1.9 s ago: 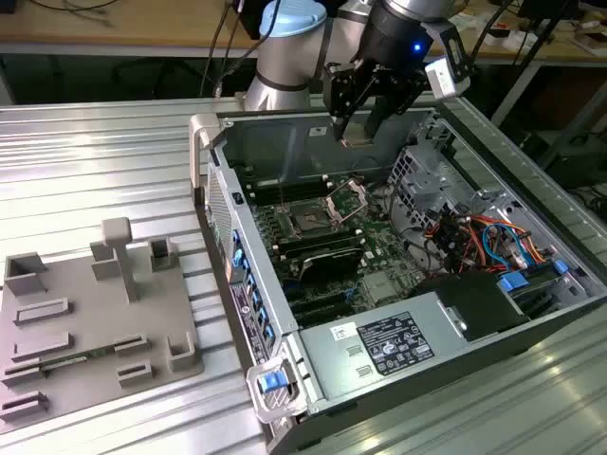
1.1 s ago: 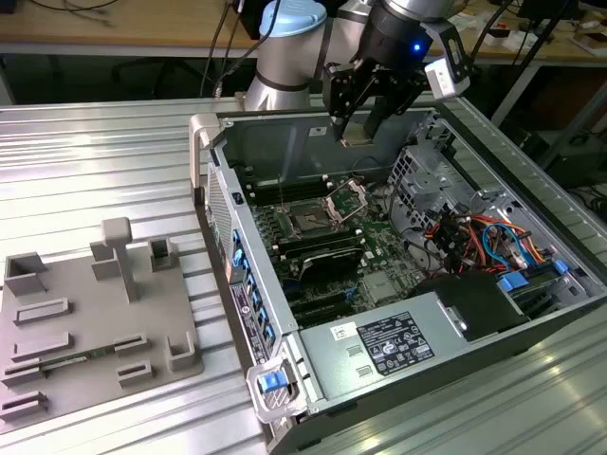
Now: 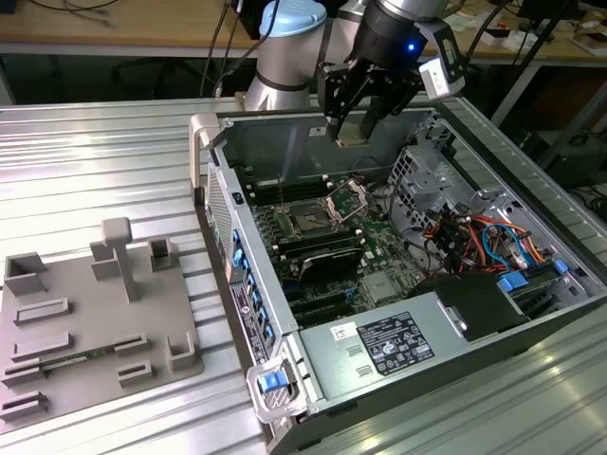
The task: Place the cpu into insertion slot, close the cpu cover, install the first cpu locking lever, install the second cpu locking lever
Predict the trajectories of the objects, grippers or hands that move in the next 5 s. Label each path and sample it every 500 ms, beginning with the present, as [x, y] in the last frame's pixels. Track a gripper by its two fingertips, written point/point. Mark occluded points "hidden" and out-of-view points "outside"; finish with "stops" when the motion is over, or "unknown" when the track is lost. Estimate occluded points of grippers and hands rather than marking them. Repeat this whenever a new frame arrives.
square silver CPU chip: [351, 136] [348, 136] [346, 136] [343, 136] [342, 136] [341, 136] [340, 136] [338, 136] stops
gripper: [363, 132]/[335, 134] [361, 133]/[332, 134] [358, 133]/[329, 134] [357, 133]/[328, 134] [356, 133]/[327, 134] [355, 134]/[325, 134] [353, 134]/[324, 135] [352, 134]/[323, 135] stops

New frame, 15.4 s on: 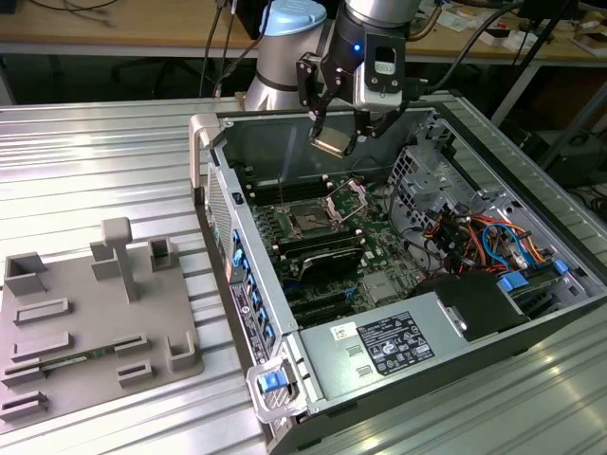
gripper: [350, 147]/[321, 134] [350, 149]/[322, 134] [350, 150]/[323, 134] [350, 151]/[324, 135] [350, 153]/[325, 135] [350, 154]/[327, 136] [349, 155]/[328, 136] stops

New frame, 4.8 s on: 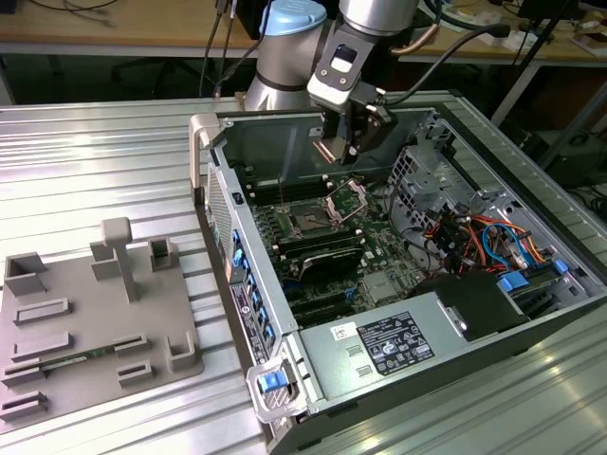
square silver CPU chip: [331, 149] [331, 149] [331, 150] [328, 152] [321, 154] [321, 159] [321, 163] [321, 166] [321, 169] [321, 172] [321, 174]
gripper: [348, 159]/[331, 138] [348, 159]/[331, 138] [347, 161]/[332, 140] [345, 163]/[330, 141] [336, 166]/[322, 144] [335, 172]/[321, 150] [337, 173]/[324, 152] [339, 175]/[326, 154] [337, 181]/[324, 160] stops

